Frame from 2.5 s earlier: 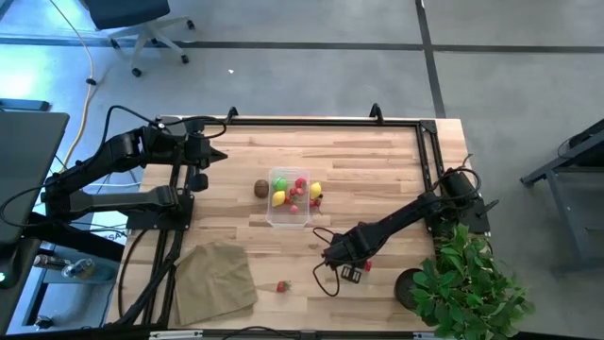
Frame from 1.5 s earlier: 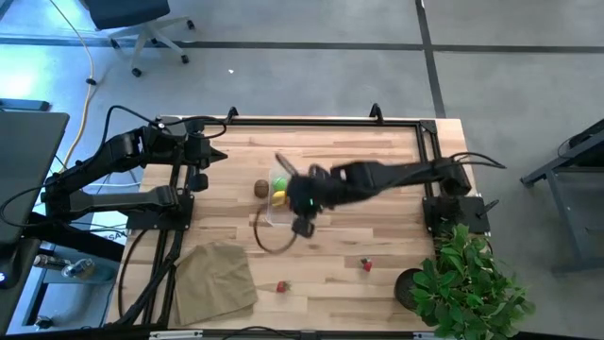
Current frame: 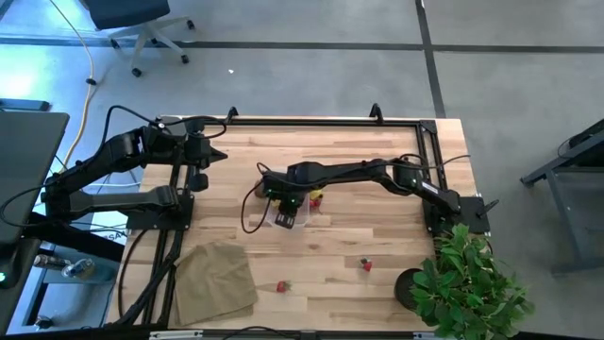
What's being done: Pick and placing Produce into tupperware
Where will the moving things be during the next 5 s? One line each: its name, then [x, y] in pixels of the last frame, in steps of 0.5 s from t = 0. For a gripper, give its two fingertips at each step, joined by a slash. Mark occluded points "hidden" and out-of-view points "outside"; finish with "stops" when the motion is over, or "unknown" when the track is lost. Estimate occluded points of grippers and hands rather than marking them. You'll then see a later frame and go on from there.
robot's right gripper: [285, 211]/[286, 207] [283, 213]/[285, 209] [282, 213]/[284, 207] [282, 208]/[285, 202] [313, 197]/[318, 191] [350, 219]/[354, 213] [368, 249]/[373, 245] [364, 259]/[370, 255] [362, 265]/[374, 256] [359, 270]/[371, 261] [358, 270]/[370, 261]

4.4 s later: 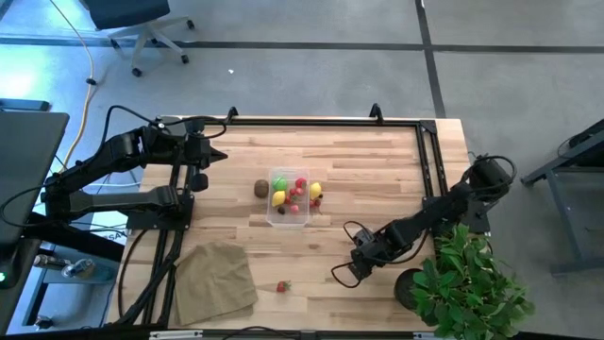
robot's right gripper: [360, 271]/[372, 262] [358, 270]/[370, 261] [359, 269]/[369, 261] [363, 268]/[370, 262] [364, 267]/[371, 263] [364, 268]/[371, 264] [355, 261]/[361, 256] [334, 234]/[339, 228] [308, 187]/[310, 179] [290, 167]/[294, 160] [284, 202]/[286, 194]

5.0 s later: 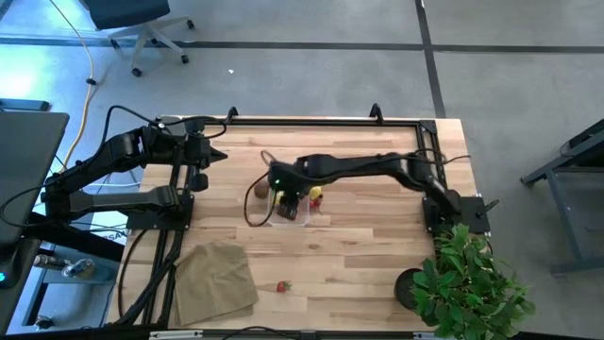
robot's right gripper: [284, 202]/[286, 194] [286, 214]/[287, 206] [284, 218]/[287, 210] [283, 218]/[286, 207] [281, 213]/[284, 202] [273, 189]/[278, 177] [282, 177]/[288, 166] [288, 176]/[294, 165] [287, 187]/[293, 176] [318, 178]/[330, 176] [313, 184]/[324, 184]

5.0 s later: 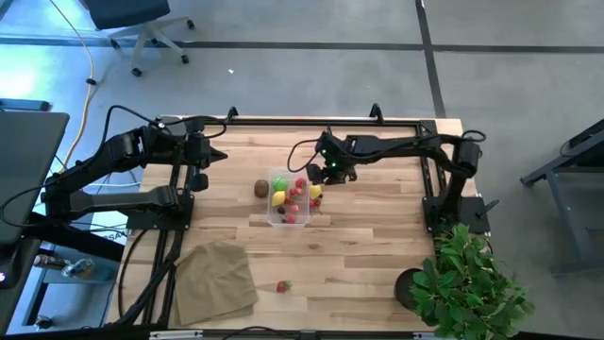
yellow lemon: [315, 190] [315, 190] [317, 194] [330, 191] [329, 189] [328, 191] [329, 190] [330, 189] [332, 191] [331, 191] [327, 169]
blueberry: [321, 195] [321, 195] [325, 196] [333, 200] stops
robot's right gripper: [313, 184]/[324, 184] [310, 187]/[321, 188] [311, 193]/[322, 193] [322, 199]/[333, 197] [321, 195]/[332, 193] [319, 191]/[330, 188] [320, 190]/[335, 187] [322, 190]/[335, 189] [325, 192]/[337, 190] [323, 191]/[333, 188] [318, 171]/[329, 166]

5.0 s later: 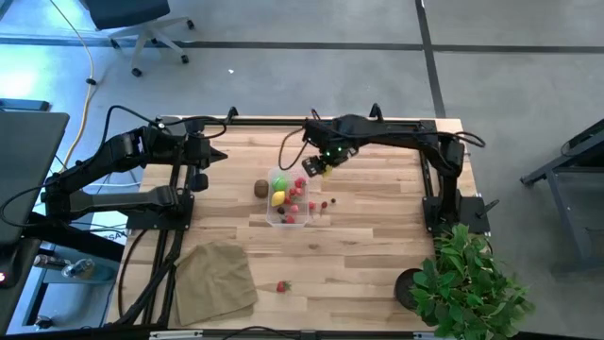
yellow lemon: [327, 169] hidden hidden hidden hidden hidden [300, 201] stops
robot's right gripper: [318, 171]/[329, 166] [286, 169]/[292, 158] [286, 200]/[288, 188] [288, 202]/[291, 190] [288, 202]/[291, 190] [288, 203]/[291, 189] [281, 195]/[285, 181] [296, 181]/[298, 168] [332, 198]/[333, 186] [339, 202]/[340, 191] [342, 205]/[343, 193]

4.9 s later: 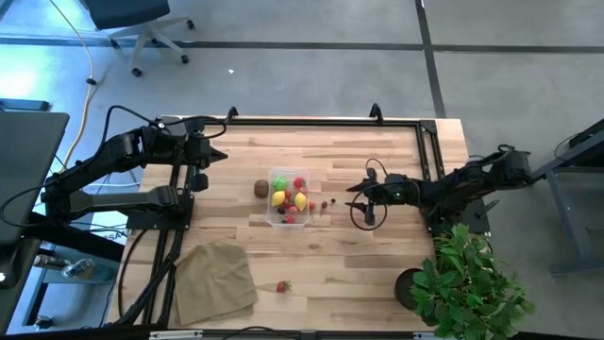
yellow lemon: [300, 201] [300, 201] [300, 201] [300, 201] [300, 201] [300, 201] [300, 201] [300, 201] [300, 201] [300, 201] [309, 212]
blueberry: [333, 200] [333, 200] [333, 200] [333, 200] [333, 200] [333, 200] [333, 199] [334, 188] [305, 177] hidden hidden
robot's right gripper: [344, 202]/[345, 191] [334, 207]/[335, 196] [331, 205]/[333, 194] [330, 204]/[332, 195] [332, 206]/[333, 199] [333, 205]/[333, 199] [333, 203]/[333, 200] [330, 190]/[331, 187] [304, 179]/[305, 176] [296, 190]/[296, 187] [297, 196]/[297, 193]

